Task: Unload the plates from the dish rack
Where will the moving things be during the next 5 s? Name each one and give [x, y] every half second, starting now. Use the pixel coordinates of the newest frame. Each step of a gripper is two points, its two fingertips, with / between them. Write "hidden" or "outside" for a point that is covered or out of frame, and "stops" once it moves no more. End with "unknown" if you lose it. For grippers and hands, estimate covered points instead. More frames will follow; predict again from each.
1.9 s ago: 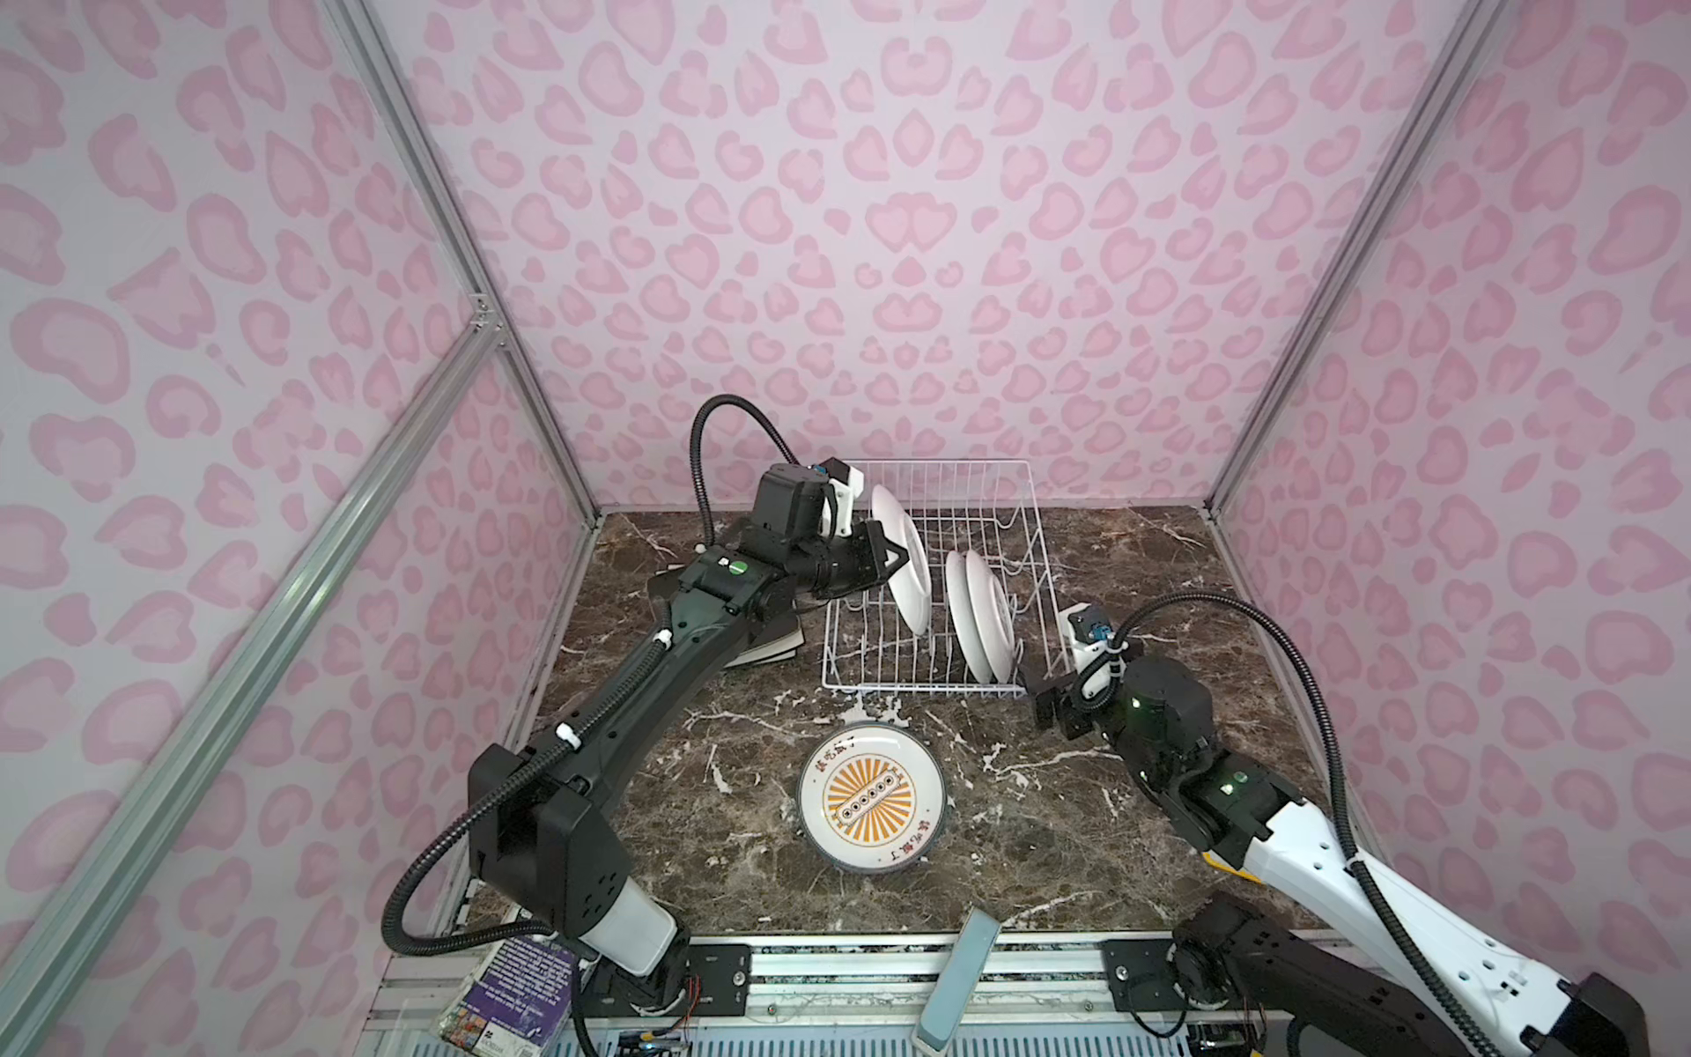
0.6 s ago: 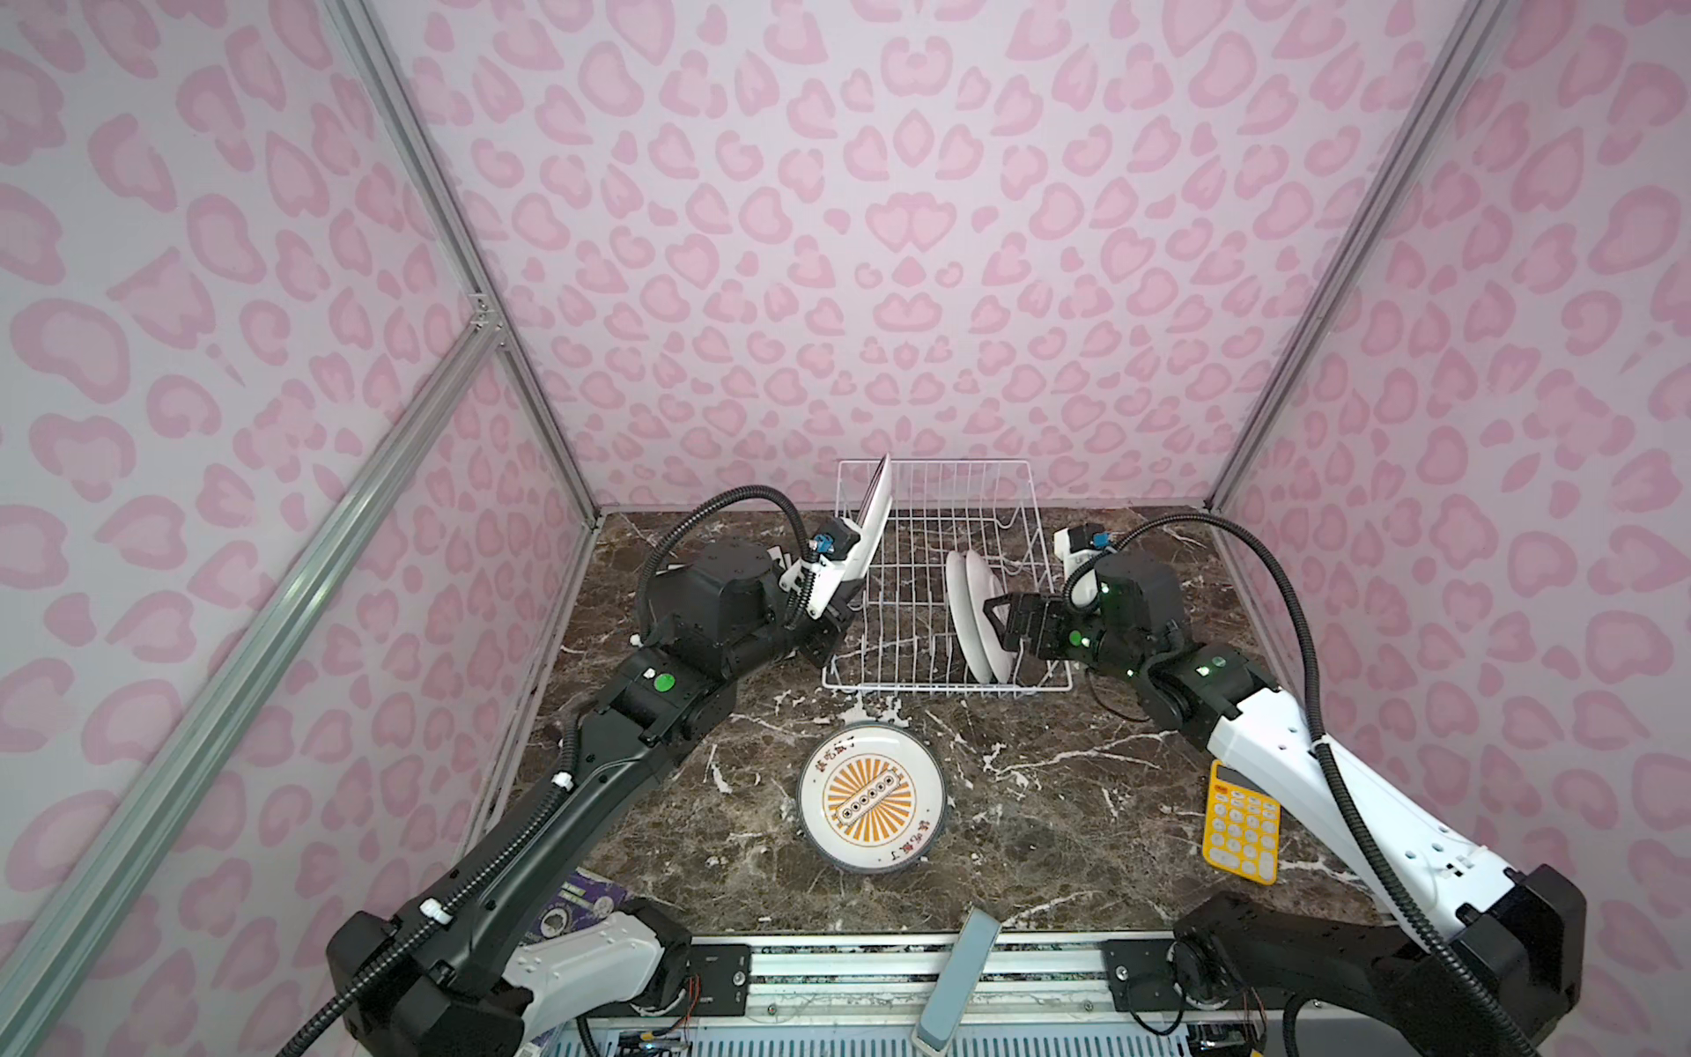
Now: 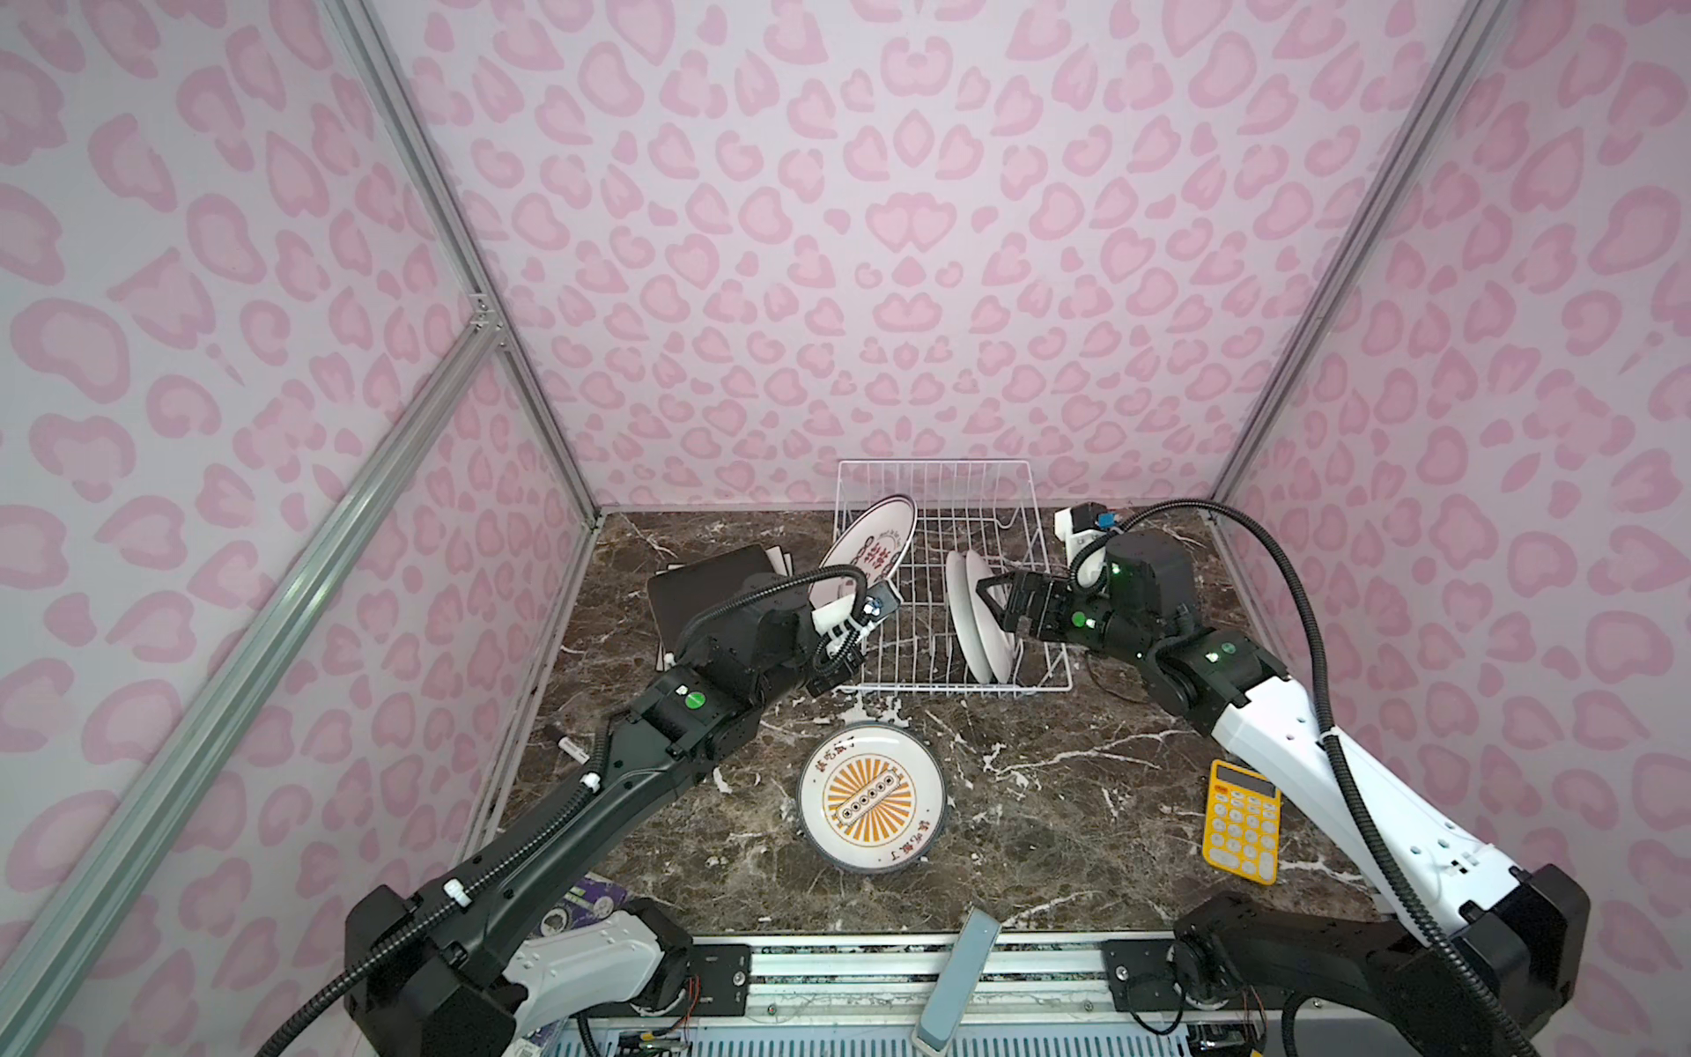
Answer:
white plate with red characters: [864, 558] [885, 578] [895, 581] [896, 580] [898, 581] [928, 569] [946, 567] [943, 572] [935, 575] stops
robot's left gripper: [858, 610]/[860, 612] [879, 634]/[880, 637] [892, 631]/[892, 633] [889, 629]/[889, 631] [887, 611]/[897, 640] [880, 601]/[902, 640] [814, 535]/[870, 569] [766, 527]/[821, 528] [825, 567]/[859, 557] [874, 581]/[898, 574] [887, 576]/[895, 573]
robot's right gripper: [979, 586]/[1034, 593] [957, 556]/[1007, 563] [931, 565]/[966, 572] [929, 571]/[938, 574] [931, 570]/[935, 571] [965, 559]/[968, 561] [987, 562]/[990, 564] [987, 560]/[990, 562] [981, 562]/[984, 564] [963, 566]/[966, 568] [958, 562]/[961, 564]

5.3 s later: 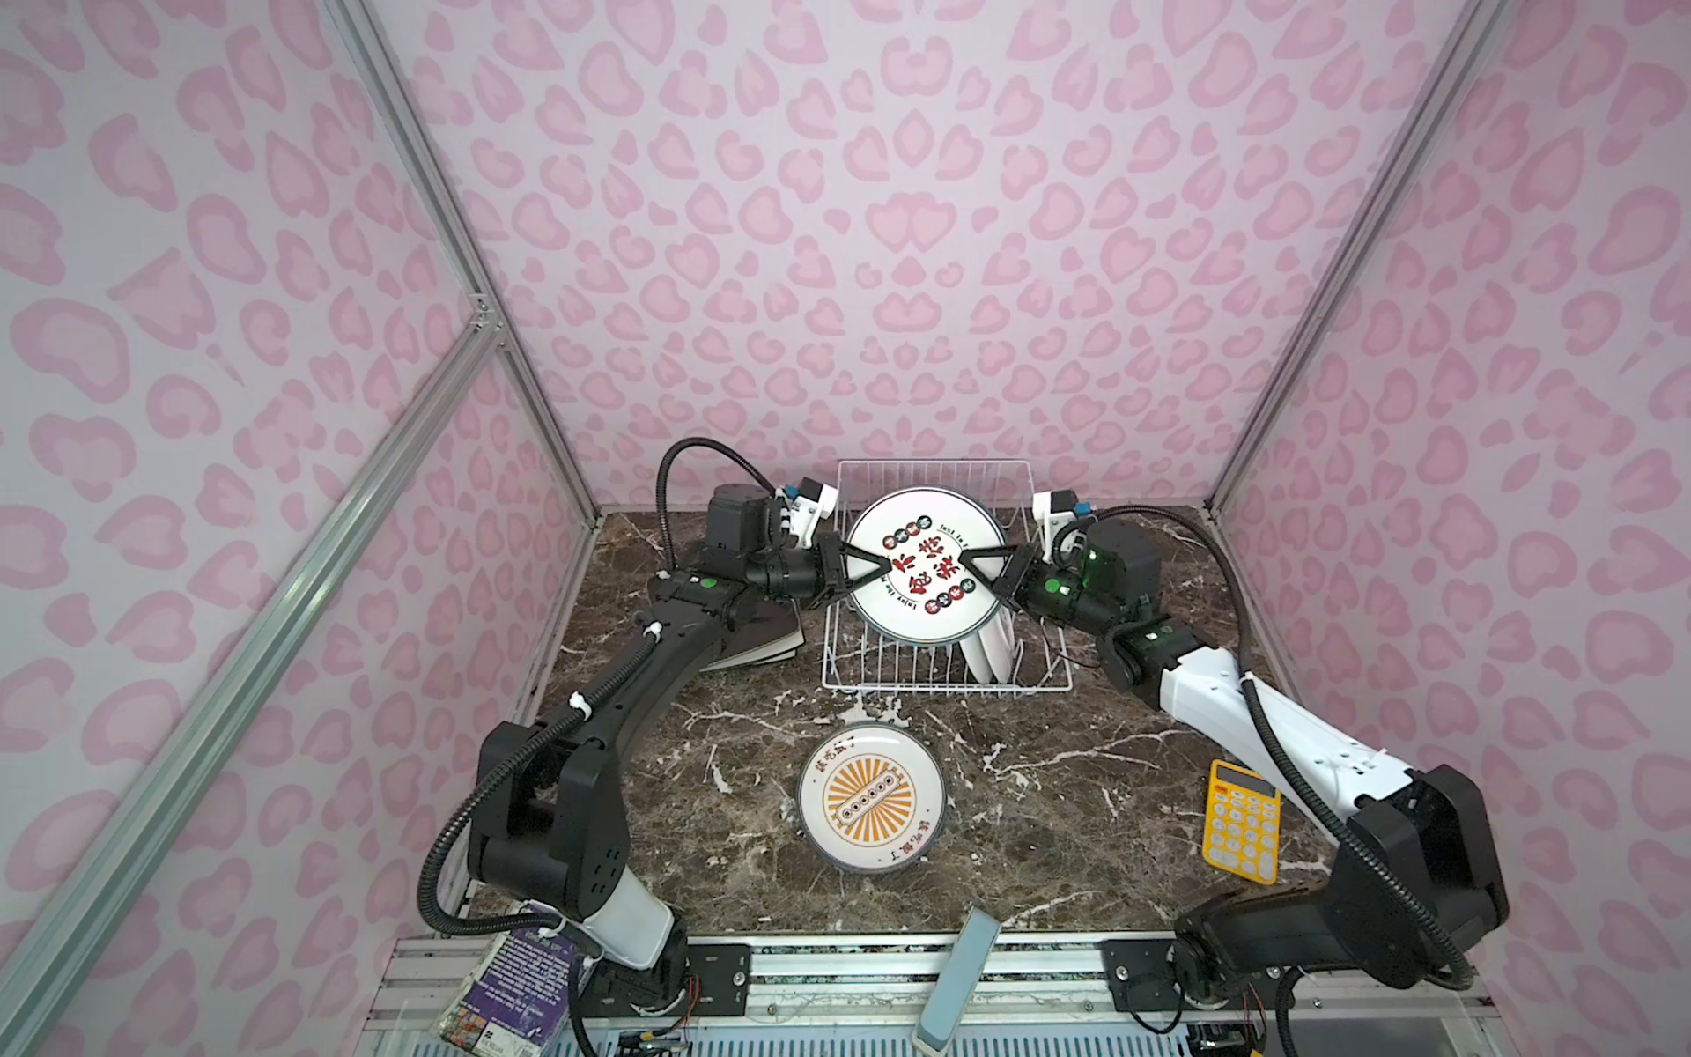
white plate with red characters: [925, 565] [930, 573] [907, 599] [881, 667] [860, 751] [852, 791] stops
robot's left gripper: [891, 572]/[892, 572] [891, 572]/[893, 572] [869, 592]/[872, 591] [836, 670]/[838, 668] [815, 758]/[818, 757] [812, 794]/[815, 793] [816, 789]/[818, 787] [819, 787]/[822, 785] [812, 789]/[824, 782] [798, 791]/[828, 775] [798, 786]/[835, 769]
robot's right gripper: [959, 558]/[961, 561] [958, 553]/[979, 566] [983, 585]/[1039, 574] [966, 661]/[1021, 609] [980, 712]/[1024, 647] [981, 724]/[1021, 655] stops

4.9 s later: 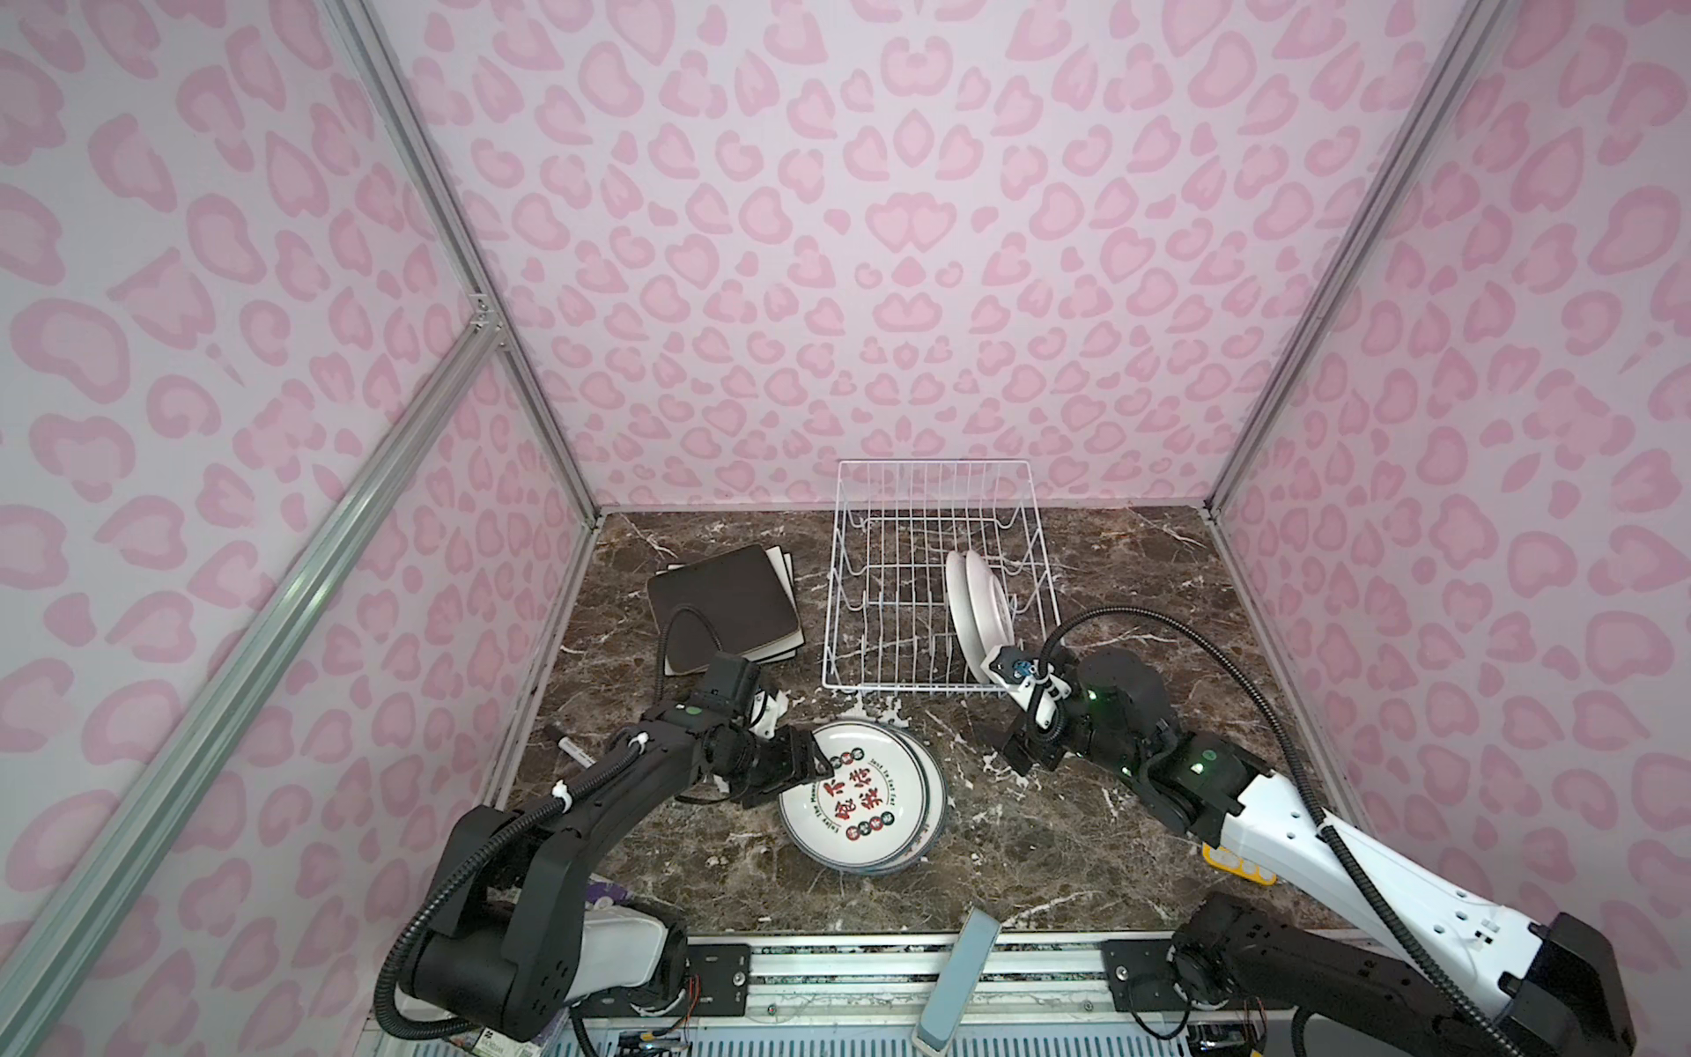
robot's left gripper: [797, 784]/[834, 768] [802, 786]/[840, 771] [800, 774]/[842, 759] [800, 770]/[842, 755] [784, 718]/[831, 709] [818, 633]/[864, 630] [892, 591]/[931, 589] [929, 589]/[960, 585] [948, 592]/[967, 589] [961, 591]/[972, 589] [977, 583]/[981, 582]
robot's right gripper: [976, 724]/[1018, 662] [977, 725]/[1019, 664] [978, 722]/[1024, 664] [981, 717]/[1030, 660] [994, 694]/[1051, 645] [1013, 666]/[1082, 630] [1022, 665]/[1094, 634] [1040, 663]/[1112, 638] [1047, 661]/[1120, 639] stops

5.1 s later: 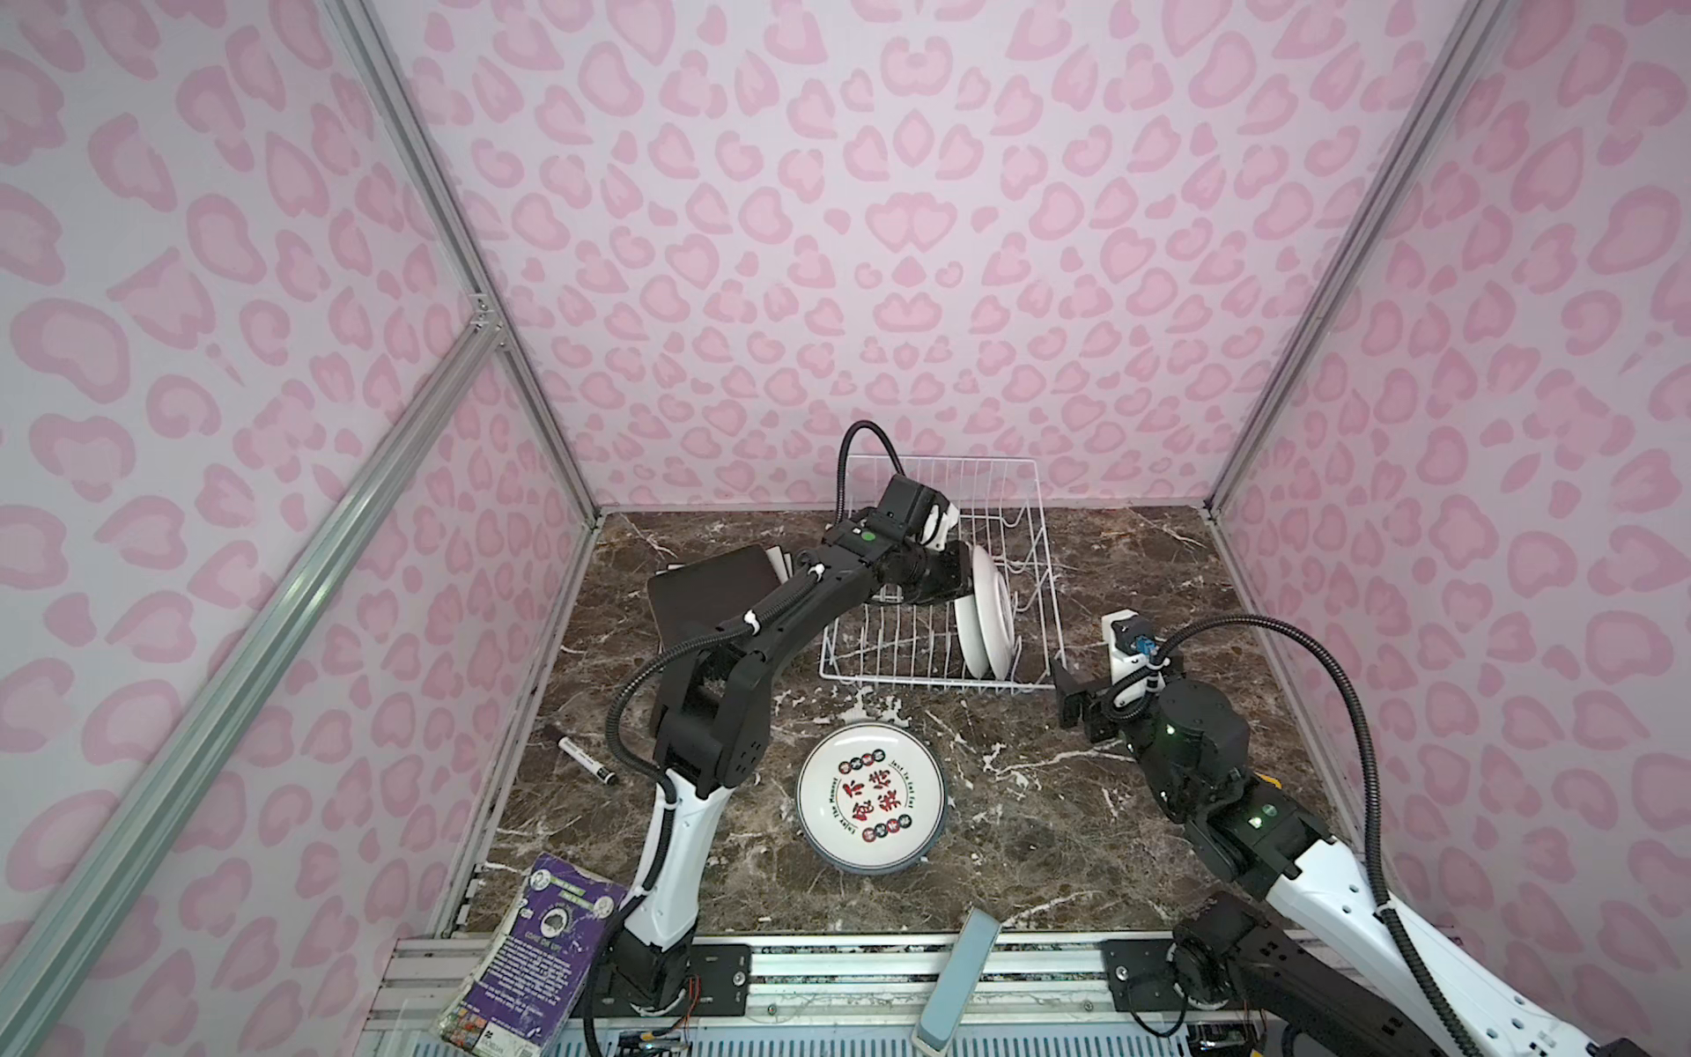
white plate with orange sunburst: [972, 610] [972, 605] [972, 602] [972, 597] [967, 590] [957, 578] [958, 568] [937, 564] [914, 561] [892, 549] [873, 556]
robot's left gripper: [977, 582]/[980, 581] [979, 574]/[982, 574] [977, 572]/[980, 571] [978, 565]/[981, 564] [972, 557]/[975, 556] [961, 554]/[964, 553] [961, 546]/[964, 545] [941, 545]/[944, 544] [913, 552]/[916, 551] [894, 554]/[897, 556] [869, 585]/[872, 588]
robot's right gripper: [1053, 660]/[1127, 639] [1054, 660]/[1129, 639] [1059, 661]/[1133, 641] [1059, 661]/[1133, 641] [1061, 660]/[1136, 640] [1059, 659]/[1134, 641] [1056, 659]/[1130, 641] [1054, 659]/[1127, 641] [1049, 655]/[1122, 639] [1042, 616]/[1111, 612] [1032, 561]/[1087, 580]

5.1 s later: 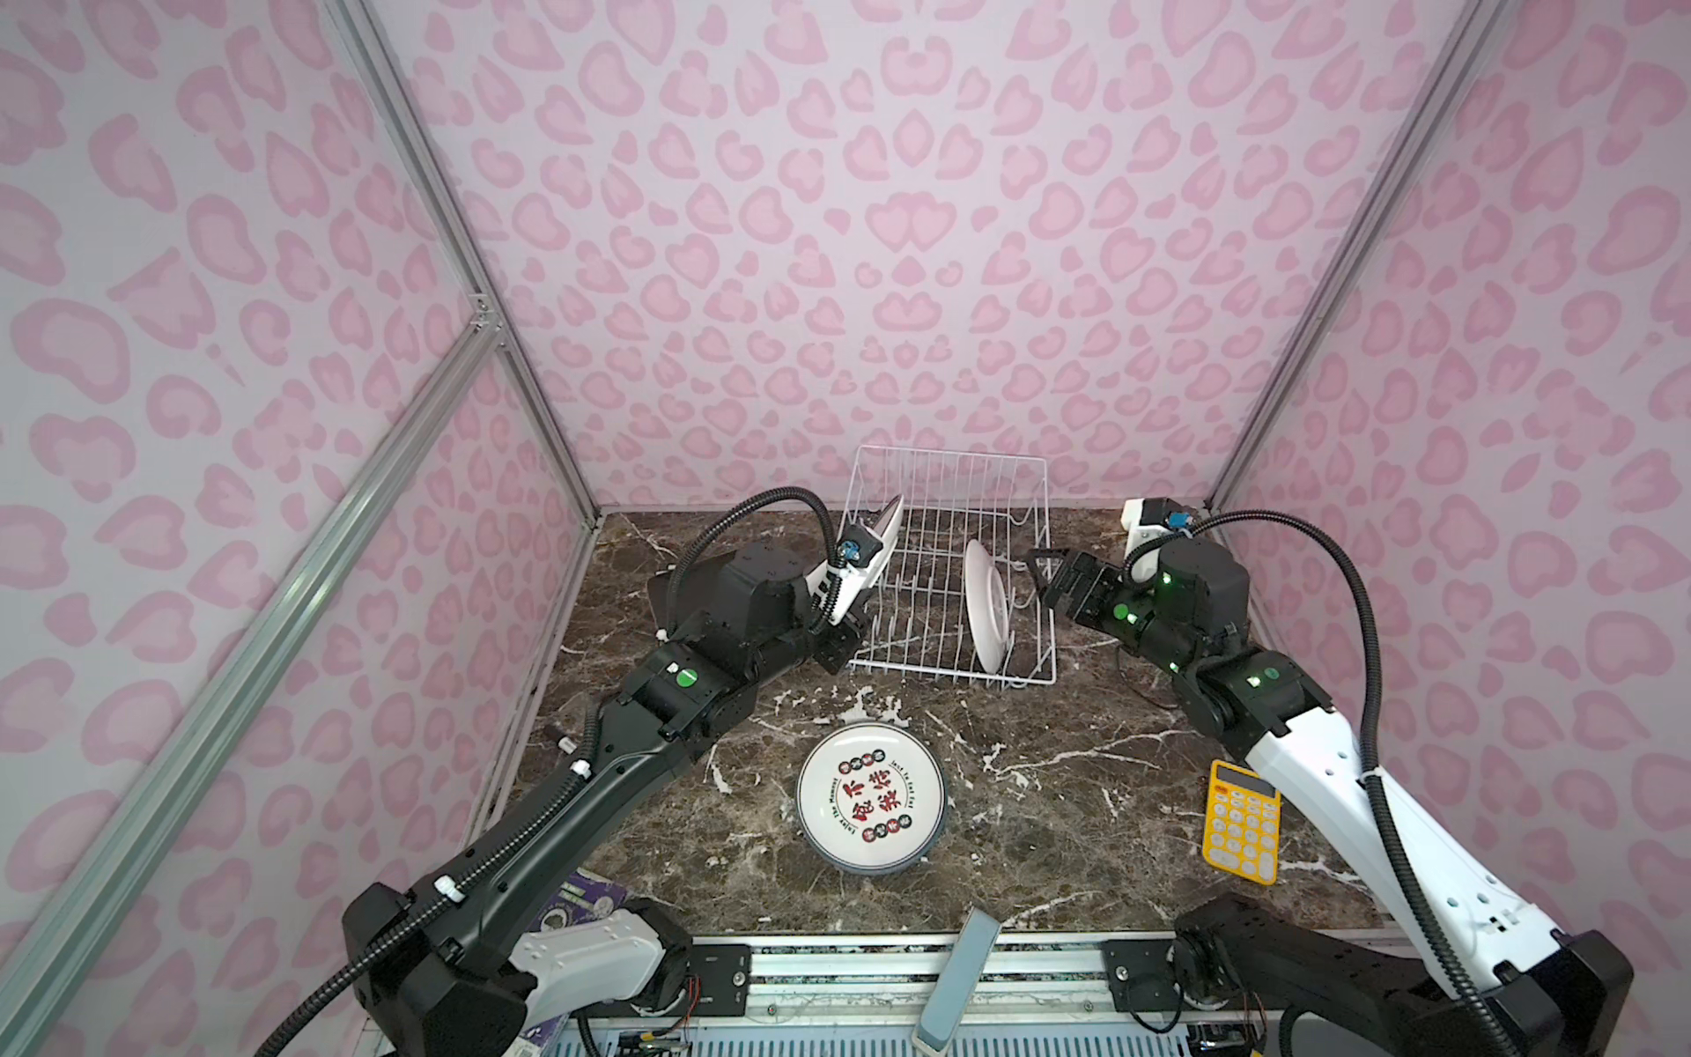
white plate with orange sunburst: [869, 558] [884, 571] [898, 584] [907, 588] [913, 589] [917, 588] [928, 587] [942, 588] [952, 590] [945, 591] [938, 592]
robot's left gripper: [867, 588]/[871, 591] [879, 608]/[882, 611] [908, 623]/[910, 627] [926, 625]/[927, 629] [929, 631]/[930, 634] [931, 629]/[933, 636] [914, 599]/[943, 645] [821, 533]/[888, 567] [792, 538]/[842, 533] [838, 585]/[870, 567] [881, 598]/[902, 584]
robot's right gripper: [1028, 555]/[1080, 576] [991, 534]/[1034, 558] [960, 543]/[994, 563] [942, 572]/[963, 583] [944, 583]/[952, 590] [951, 581]/[954, 585] [968, 569]/[971, 573] [986, 574]/[989, 577] [993, 578]/[996, 581] [991, 587]/[994, 590] [974, 581]/[976, 584]

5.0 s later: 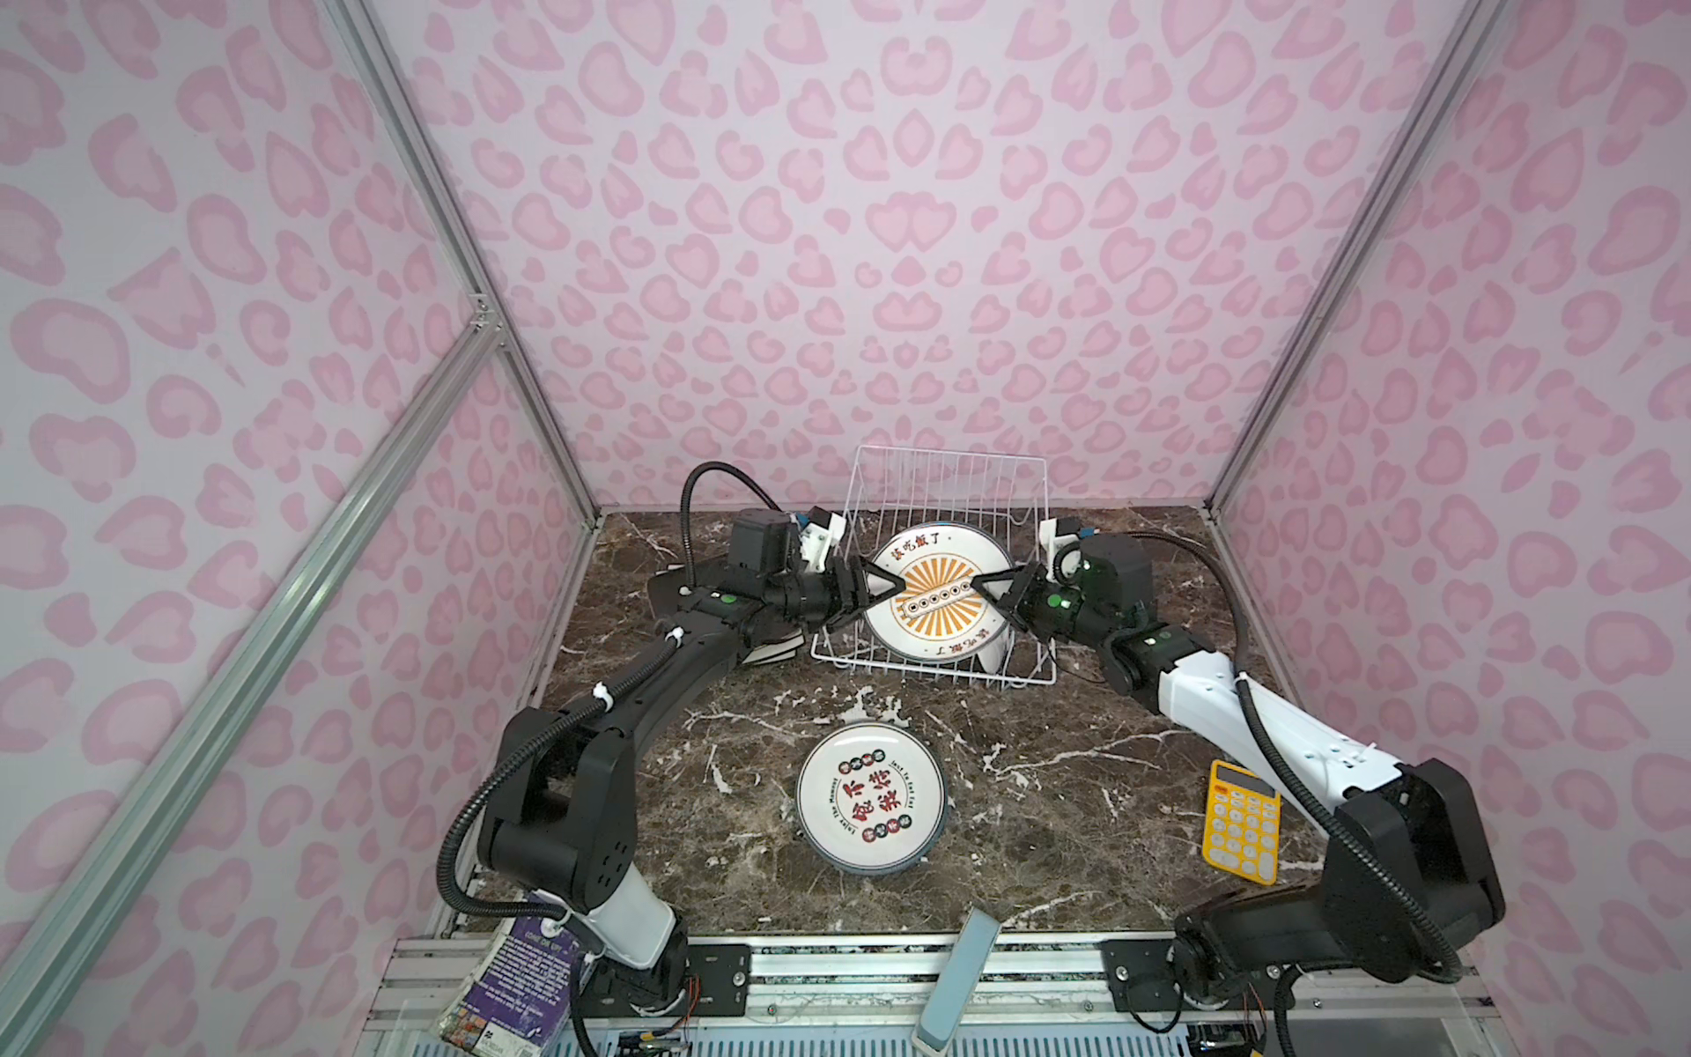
white plate with orange sunburst: [938, 592] [940, 583] [939, 580] [935, 581] [913, 615] [887, 687] [870, 750] [858, 780] stops
robot's left gripper: [881, 598]/[902, 584] [900, 592]/[903, 590] [905, 586]/[906, 585] [896, 582]/[898, 581] [871, 609]/[873, 608] [847, 684]/[849, 683] [829, 747]/[832, 746] [820, 772]/[823, 770] [817, 779]/[826, 775] [800, 775]/[837, 761] [804, 775]/[843, 761]
robot's right gripper: [974, 581]/[976, 584] [971, 575]/[973, 578] [979, 565]/[996, 581] [997, 575]/[1048, 578] [1006, 639]/[1064, 594] [1002, 694]/[1056, 636] [985, 712]/[1033, 650] [967, 731]/[1009, 664] [965, 724]/[1011, 662] [967, 712]/[1017, 653] [968, 703]/[1021, 648]

